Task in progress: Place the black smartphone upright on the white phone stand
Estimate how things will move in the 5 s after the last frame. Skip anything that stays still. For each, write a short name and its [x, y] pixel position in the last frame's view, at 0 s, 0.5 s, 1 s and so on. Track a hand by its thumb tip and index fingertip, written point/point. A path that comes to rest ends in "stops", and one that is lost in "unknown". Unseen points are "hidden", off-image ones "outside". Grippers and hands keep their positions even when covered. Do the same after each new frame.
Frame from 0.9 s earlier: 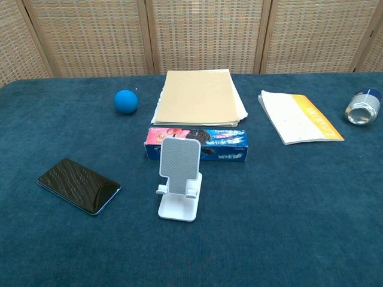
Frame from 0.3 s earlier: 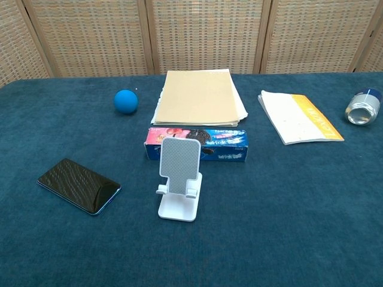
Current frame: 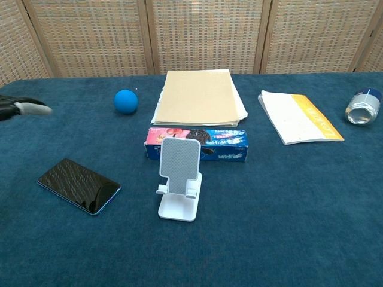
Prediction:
black smartphone: [78, 186] [78, 186] [78, 186] [77, 187] [77, 187] [60, 145] [102, 71] [163, 103] [180, 126] [181, 135] [181, 145]
five-fingered robot hand: [0, 155]/[51, 111] [45, 202]/[94, 160] [53, 207]/[99, 170] [62, 206]/[103, 176] [63, 206]/[102, 176] [48, 166]/[87, 136] [85, 88]/[133, 66] [146, 131]/[193, 133] [160, 152]/[206, 159] [160, 161]/[205, 168] [160, 172]/[203, 179]

